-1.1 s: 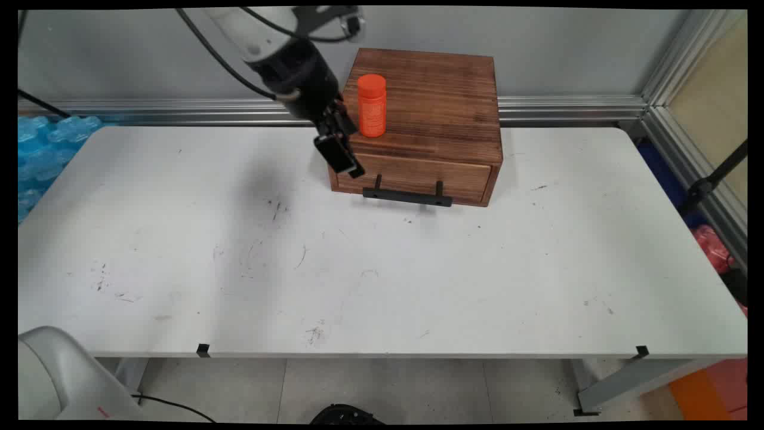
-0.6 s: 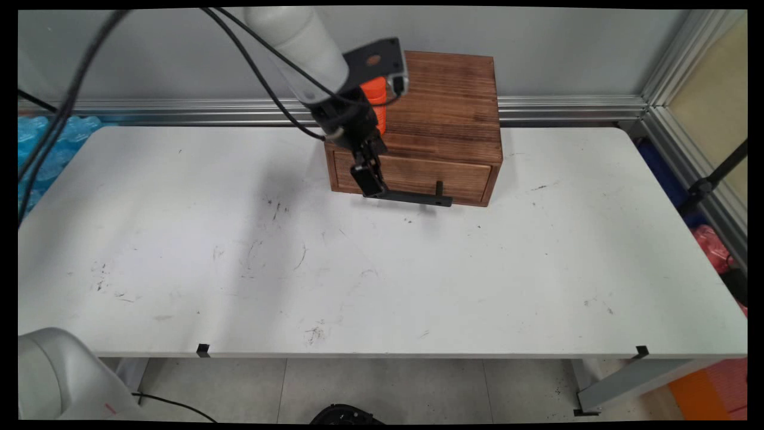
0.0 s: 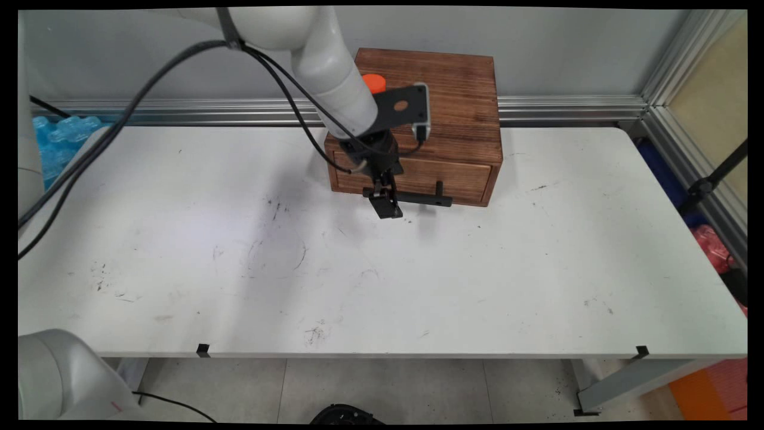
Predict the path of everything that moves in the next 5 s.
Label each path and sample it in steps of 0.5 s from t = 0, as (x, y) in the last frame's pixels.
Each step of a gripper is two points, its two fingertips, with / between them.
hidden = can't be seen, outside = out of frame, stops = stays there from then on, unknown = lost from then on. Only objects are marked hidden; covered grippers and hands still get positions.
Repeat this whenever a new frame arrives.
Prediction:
wooden drawer with black handle: (415, 148) (415, 148) (415, 148) (415, 149) (415, 150) (414, 158) (413, 167) (412, 176) (411, 186) (410, 197) (409, 207)
blue snack pack: hidden hidden hidden hidden hidden hidden hidden (431, 166) (431, 171) (430, 180) (429, 190)
orange and black snack packet: hidden hidden hidden hidden hidden hidden hidden (411, 179) (410, 186) (409, 198) (408, 208)
black robot gripper: (393, 216)/(395, 173) (399, 224)/(400, 181) (405, 232)/(404, 189) (408, 239)/(407, 195) (409, 245)/(408, 198) (407, 257)/(407, 209) (407, 271)/(406, 222) (404, 286)/(404, 236) (400, 303)/(401, 251) (397, 322)/(399, 266) (396, 340)/(398, 281)

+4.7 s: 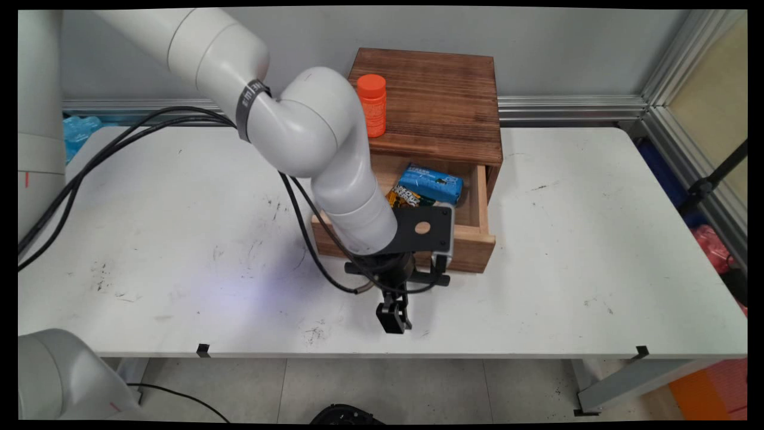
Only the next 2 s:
wooden drawer with black handle: (409, 202) (408, 211) (407, 220) (406, 229) (405, 237)
blue snack pack: (430, 185) (429, 193) (428, 202) (428, 210) (427, 217)
orange and black snack packet: (408, 203) (407, 213) (406, 222) (404, 232) (403, 240)
black robot gripper: (396, 331)/(399, 274) (395, 348)/(398, 288) (394, 365)/(398, 302) (395, 382)/(398, 315) (395, 397)/(398, 326)

